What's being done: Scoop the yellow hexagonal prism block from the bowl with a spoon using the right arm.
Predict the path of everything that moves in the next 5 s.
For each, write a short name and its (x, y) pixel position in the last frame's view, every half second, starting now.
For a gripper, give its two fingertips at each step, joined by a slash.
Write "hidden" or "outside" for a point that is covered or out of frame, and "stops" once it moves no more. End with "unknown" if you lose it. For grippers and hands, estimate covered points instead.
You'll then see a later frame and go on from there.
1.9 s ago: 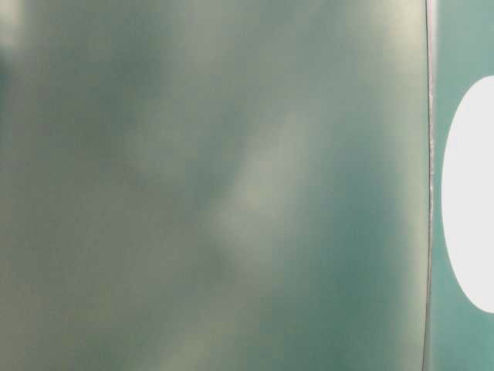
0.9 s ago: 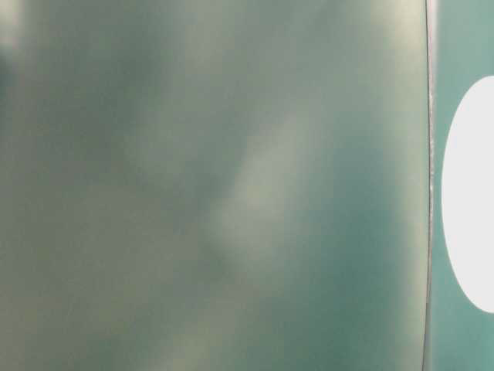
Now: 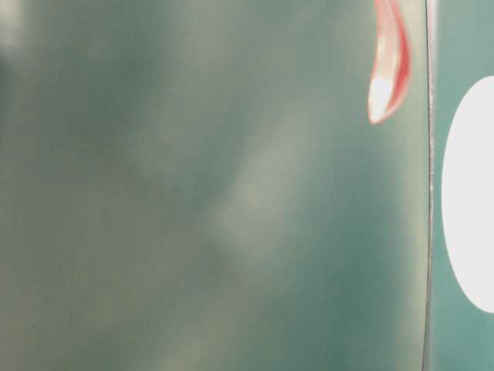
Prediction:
red plastic spoon: (388, 32) (335, 51) (351, 77) (392, 70) (425, 73) (448, 94) (472, 107) (480, 120) (481, 138) (457, 154) (408, 113)
robot's right gripper: outside outside/(307, 2) (305, 37)/(320, 44) (348, 33)/(359, 38) (369, 34)/(373, 37) (414, 65)/(411, 62) (452, 95)/(443, 88) (455, 115)/(447, 105) (475, 133)/(467, 122) (470, 157)/(464, 145) (403, 166)/(400, 155)

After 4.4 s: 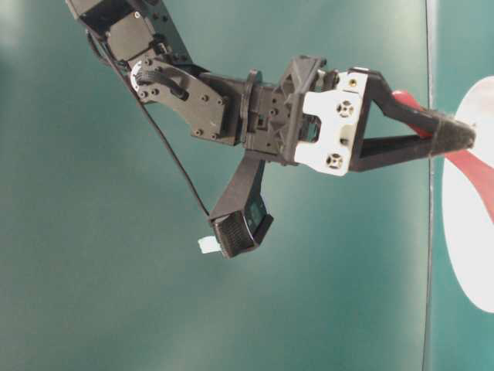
red plastic spoon: (468, 164) (419, 122) (370, 80) (339, 39) (376, 6) hidden hidden hidden hidden hidden hidden
robot's right gripper: (471, 154)/(465, 142) (437, 168)/(432, 156) (312, 96)/(315, 92) outside outside outside outside outside outside outside outside

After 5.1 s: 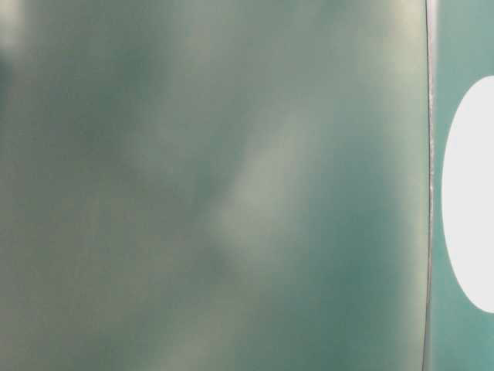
red plastic spoon: hidden hidden hidden hidden hidden hidden hidden hidden (460, 21) (386, 48) (400, 73)
robot's right gripper: outside outside outside outside outside outside outside outside outside (342, 2)/(340, 22) (367, 29)/(363, 46)

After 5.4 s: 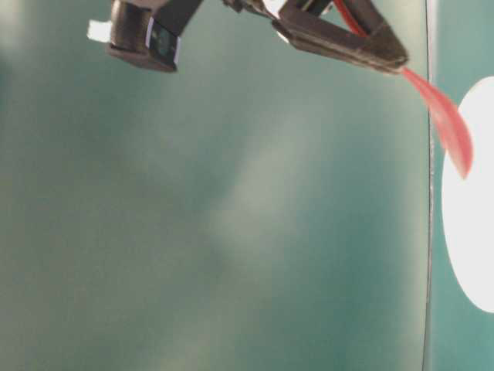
red plastic spoon: (426, 92) (455, 102) (476, 104) (486, 99) (488, 115) (488, 145) (469, 194) (430, 143) (419, 91) (435, 84) (448, 92)
robot's right gripper: (400, 63)/(393, 75) (447, 81)/(437, 92) (469, 83)/(457, 94) outside/(487, 90) outside/(485, 128) outside/(483, 154) (467, 188)/(452, 181) (362, 130)/(362, 134) (373, 63)/(379, 65) (387, 66)/(391, 70) (406, 79)/(406, 88)

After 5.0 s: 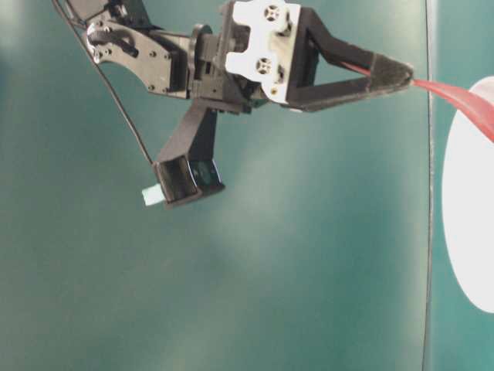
red plastic spoon: (448, 92) (467, 102) (487, 112) (482, 155) (467, 186) (445, 142) (454, 90) (465, 97) (478, 112) (484, 152) (483, 174)
robot's right gripper: (406, 79)/(405, 88) (462, 84)/(455, 96) (481, 112)/(470, 119) (466, 162)/(455, 161) (423, 177)/(416, 175) (398, 120)/(397, 126) (406, 79)/(405, 89) (426, 89)/(425, 97) (450, 107)/(446, 113) (465, 163)/(457, 160) (457, 188)/(446, 184)

